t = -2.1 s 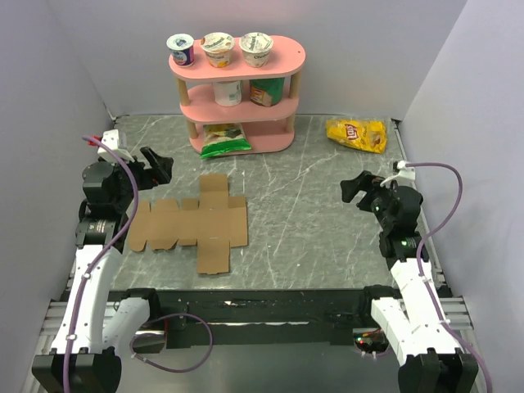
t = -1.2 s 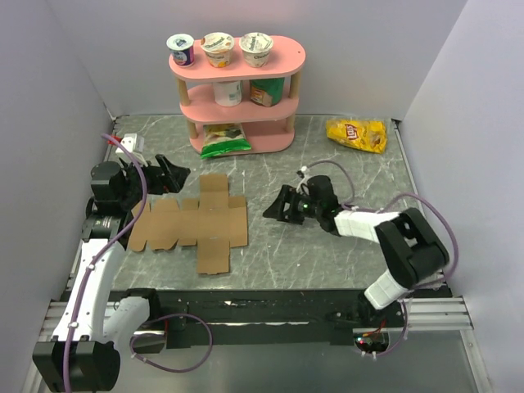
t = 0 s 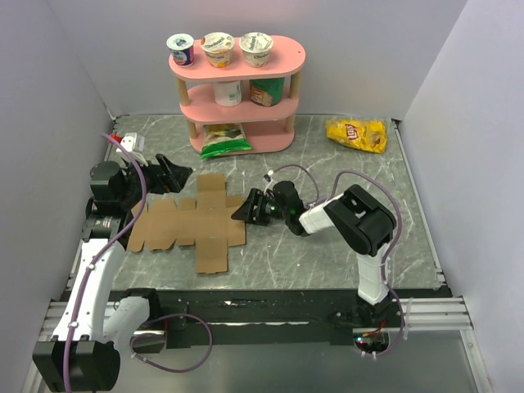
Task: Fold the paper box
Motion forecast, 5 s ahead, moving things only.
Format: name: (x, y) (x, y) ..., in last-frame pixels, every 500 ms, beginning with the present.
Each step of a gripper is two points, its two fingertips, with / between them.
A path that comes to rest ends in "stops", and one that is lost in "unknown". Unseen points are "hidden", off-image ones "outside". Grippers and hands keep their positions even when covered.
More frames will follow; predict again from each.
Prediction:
brown cardboard box blank: (192, 223) (189, 222) (198, 218) (215, 215) (239, 215) (251, 217) (261, 220) (263, 231) (262, 237) stops
robot's left gripper: (167, 167)/(190, 169) (167, 167)/(190, 169) (168, 167)/(191, 169) (178, 165)/(198, 171) (187, 151)/(204, 163) (208, 159)/(222, 175) (230, 173)/(232, 176) (233, 194)/(233, 194) (234, 197)/(234, 197) (240, 202)/(240, 202) (242, 203)/(242, 203)
robot's right gripper: (232, 217)/(242, 220) (234, 215)/(237, 216) (234, 214)/(234, 214) (264, 178)/(264, 178) (283, 184)/(283, 184) (287, 182)/(287, 182) (286, 181)/(286, 181) (278, 174)/(299, 167) (271, 182)/(294, 179) (287, 190)/(303, 170) (284, 200)/(297, 181)

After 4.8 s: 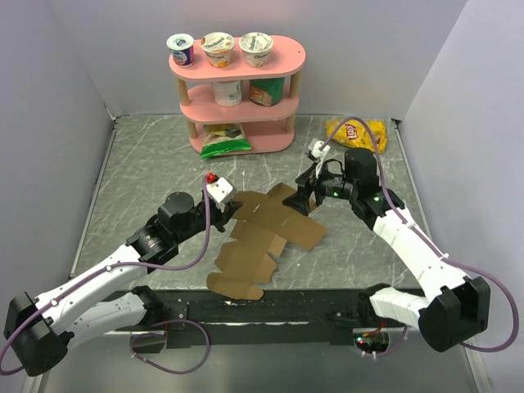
brown cardboard box blank: (263, 239) (262, 240) (262, 237) (261, 233) (262, 228) (256, 235) (253, 244) (253, 247) (253, 251) stops
robot's left gripper: (241, 203)/(241, 203) (242, 204)/(242, 204) (244, 206)/(245, 206) (220, 205)/(244, 210) (208, 236)/(231, 237) (222, 242)/(226, 242) (227, 241)/(228, 241) (213, 234)/(232, 232) (223, 229)/(235, 228) (241, 230)/(244, 230) (236, 232)/(250, 232)
robot's right gripper: (283, 201)/(295, 181) (283, 198)/(289, 189) (278, 204)/(278, 204) (276, 201)/(276, 201) (278, 194)/(278, 194) (267, 200)/(267, 200) (254, 215)/(254, 215) stops

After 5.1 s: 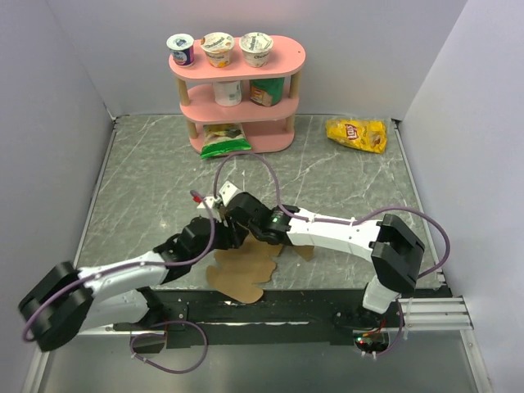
brown cardboard box blank: (251, 252) (251, 252) (243, 259) (245, 256) (250, 254) (252, 253) (256, 250) (262, 244) (267, 241) stops
robot's left gripper: (232, 230)/(247, 231) (219, 225)/(233, 226) (212, 212)/(224, 209) (195, 197)/(215, 193) (210, 202)/(225, 204) (219, 211)/(227, 213) (227, 216)/(227, 216) (222, 216)/(222, 216) (227, 219)/(227, 219) stops
robot's right gripper: (257, 213)/(257, 213) (258, 212)/(258, 212) (260, 218)/(260, 218) (261, 216)/(261, 216) (261, 212)/(261, 212) (262, 211)/(262, 211) (259, 217)/(267, 203) (261, 205)/(287, 200) (268, 197)/(282, 210) (281, 185)/(288, 204) (280, 192)/(286, 205)

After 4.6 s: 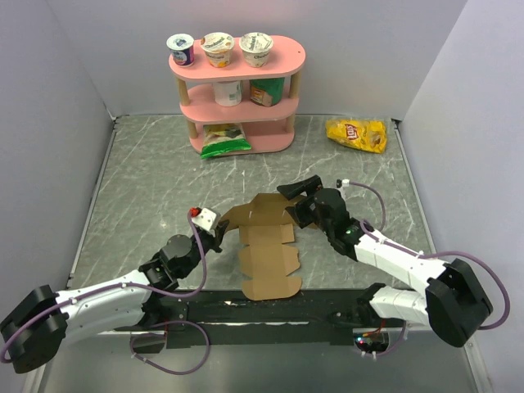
brown cardboard box blank: (269, 243) (269, 245) (270, 245) (274, 242) (287, 231) (294, 224) (298, 225) (300, 228) (300, 229) stops
robot's left gripper: (228, 220)/(228, 220) (228, 223)/(228, 223) (226, 223)/(226, 223) (219, 219)/(232, 225) (208, 204)/(233, 208) (241, 221)/(259, 223) (259, 213)/(266, 213) (273, 210)/(275, 210) (267, 207)/(273, 208) (265, 220)/(270, 221) (263, 228)/(266, 228)
robot's right gripper: (279, 187)/(287, 206) (283, 194)/(286, 202) (280, 202)/(281, 205) (282, 205)/(282, 205) (289, 199)/(289, 199) (296, 190)/(296, 190) (300, 194)/(300, 194) (303, 196)/(303, 196) stops

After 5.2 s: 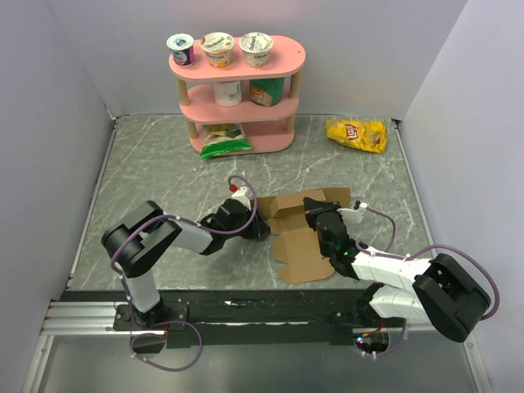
brown cardboard box blank: (303, 233) (305, 235) (307, 236) (305, 237) (302, 236) (304, 236) (306, 237) (308, 238) stops
robot's left gripper: (266, 228)/(269, 228) (272, 224)/(274, 224) (276, 222)/(278, 223) (262, 216)/(271, 221) (215, 198)/(236, 203) (236, 202)/(253, 206) (256, 212)/(272, 221) (260, 212)/(278, 222) (263, 208)/(279, 221) (265, 218)/(281, 232) (261, 218)/(277, 232)
robot's right gripper: (306, 198)/(306, 198) (308, 200)/(308, 200) (309, 202)/(309, 202) (310, 203)/(310, 203) (310, 203)/(310, 203) (309, 203)/(309, 203) (308, 202)/(308, 202) (307, 202)/(307, 202) (308, 203)/(308, 203) (310, 208)/(310, 208) (311, 211)/(311, 211)

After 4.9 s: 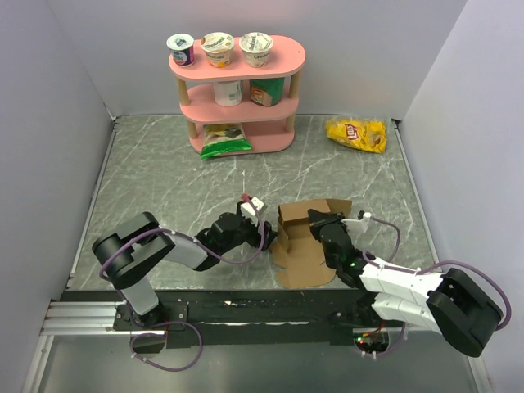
brown cardboard box blank: (309, 242) (309, 242) (311, 242) (312, 242) (311, 241) (310, 239) (308, 238) (306, 239) (303, 239) (292, 239) (274, 238)
robot's left gripper: (261, 219)/(277, 232) (266, 214)/(282, 229) (266, 215)/(287, 229) (266, 214)/(288, 227) (268, 213)/(290, 225) (268, 209)/(290, 218) (272, 210)/(284, 214) (261, 206)/(285, 213) (270, 208)/(281, 211) (275, 210)/(279, 211) (253, 210)/(258, 212)
robot's right gripper: (311, 211)/(311, 211) (311, 212)/(311, 212) (313, 213)/(313, 213) (314, 213)/(314, 213) (315, 213)/(315, 213) (314, 214)/(314, 214) (310, 214)/(310, 214) (310, 215)/(310, 215) (307, 215)/(307, 215) (306, 216)/(306, 216) (309, 212)/(326, 227)

